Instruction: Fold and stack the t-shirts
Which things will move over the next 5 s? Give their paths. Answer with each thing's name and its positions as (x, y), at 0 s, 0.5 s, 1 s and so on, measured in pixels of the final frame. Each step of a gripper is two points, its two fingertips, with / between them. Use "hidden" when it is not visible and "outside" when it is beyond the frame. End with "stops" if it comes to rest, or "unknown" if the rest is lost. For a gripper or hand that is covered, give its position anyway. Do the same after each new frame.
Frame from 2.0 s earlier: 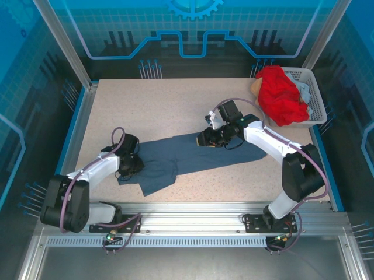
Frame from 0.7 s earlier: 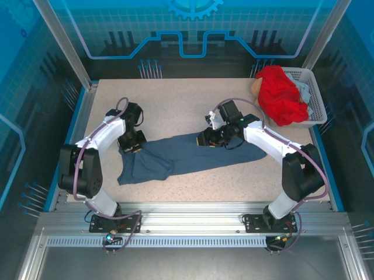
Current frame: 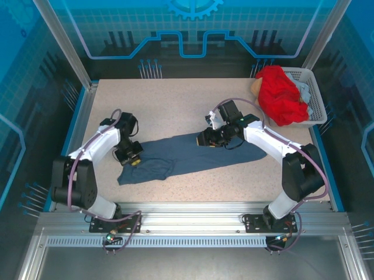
dark blue t-shirt: (189, 157) (189, 157) (189, 157) (189, 157) (189, 156) (190, 155) (191, 148) (194, 142) (198, 143) (203, 145) (203, 142)
robot's left gripper: (137, 163)/(137, 163) (138, 171)/(142, 167) (137, 160)/(137, 160) (134, 151)/(134, 151) (133, 146)/(133, 145) (128, 144)/(134, 140) (145, 153)/(148, 151) (157, 107)/(161, 102) (165, 108)/(168, 103) (175, 118)/(177, 114) (199, 111)/(201, 107)
robot's right gripper: (198, 144)/(204, 144) (199, 143)/(205, 144) (199, 143)/(205, 143) (199, 143)/(205, 144) (200, 144)/(205, 145) (209, 142)/(212, 143) (229, 141)/(232, 141) (216, 157)/(219, 158) (199, 129)/(204, 130) (203, 136)/(206, 137) (210, 143)/(214, 145)

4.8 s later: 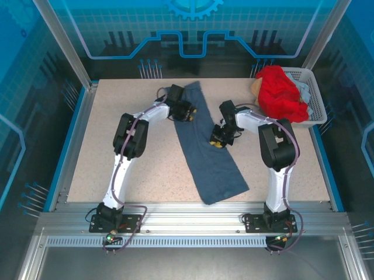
dark blue t-shirt: (206, 145) (199, 139) (198, 138) (198, 138) (198, 138) (196, 138) (194, 139) (193, 125) (192, 118) stops
robot's left gripper: (192, 117)/(194, 113) (194, 108)/(196, 101) (177, 143)/(185, 136) (175, 195)/(185, 190) (183, 193)/(184, 192) (182, 194)/(182, 194) (178, 194)/(178, 194) (178, 154)/(178, 154) (178, 125)/(178, 124) (170, 130)/(176, 124) (167, 152)/(171, 146)
robot's right gripper: (212, 144)/(215, 146) (210, 136)/(214, 139) (216, 144)/(225, 148) (220, 180)/(230, 185) (220, 185)/(228, 189) (221, 188)/(223, 189) (218, 187)/(218, 187) (211, 152)/(211, 152) (208, 123)/(208, 123) (210, 122)/(220, 128) (210, 140)/(218, 145)

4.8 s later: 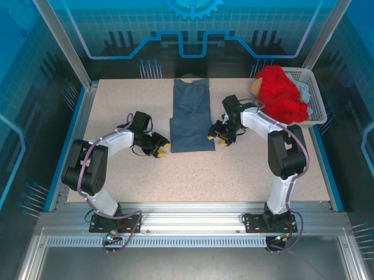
dark blue t-shirt: (192, 117) (192, 117) (192, 117) (196, 128) (197, 144) (197, 144) (196, 139) (194, 136) (191, 136) (176, 130) (168, 129)
robot's left gripper: (165, 153)/(169, 147) (173, 155)/(177, 150) (176, 149)/(176, 148) (180, 156)/(180, 156) (188, 173)/(188, 173) (182, 144)/(182, 144) (174, 128)/(174, 127) (167, 126)/(170, 119) (188, 138)/(190, 134) (172, 126)/(174, 122) (160, 120)/(165, 112)
robot's right gripper: (210, 138)/(219, 143) (209, 145)/(216, 149) (211, 148)/(211, 148) (216, 157)/(216, 157) (223, 172)/(223, 172) (219, 145)/(219, 145) (206, 115)/(207, 116) (205, 111)/(212, 117) (210, 129)/(211, 129) (198, 131)/(199, 132) (195, 119)/(200, 124)

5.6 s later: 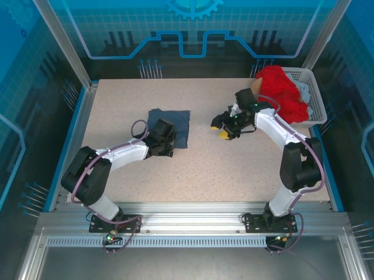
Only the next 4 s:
dark blue t-shirt: (167, 129) (160, 123) (132, 105) (121, 93) stops
robot's left gripper: (172, 149)/(174, 137) (172, 139)/(172, 136) (136, 118)/(136, 116) (127, 108)/(127, 102) (115, 97)/(120, 77) (101, 132)/(118, 117) (112, 143)/(132, 138) (114, 138)/(133, 134) (116, 130)/(135, 127)
robot's right gripper: (211, 128)/(218, 135) (214, 127)/(221, 134) (218, 129)/(225, 135) (218, 124)/(225, 130) (222, 97)/(234, 106) (240, 105)/(260, 113) (247, 141)/(269, 141) (246, 135)/(266, 134) (246, 131)/(266, 130)

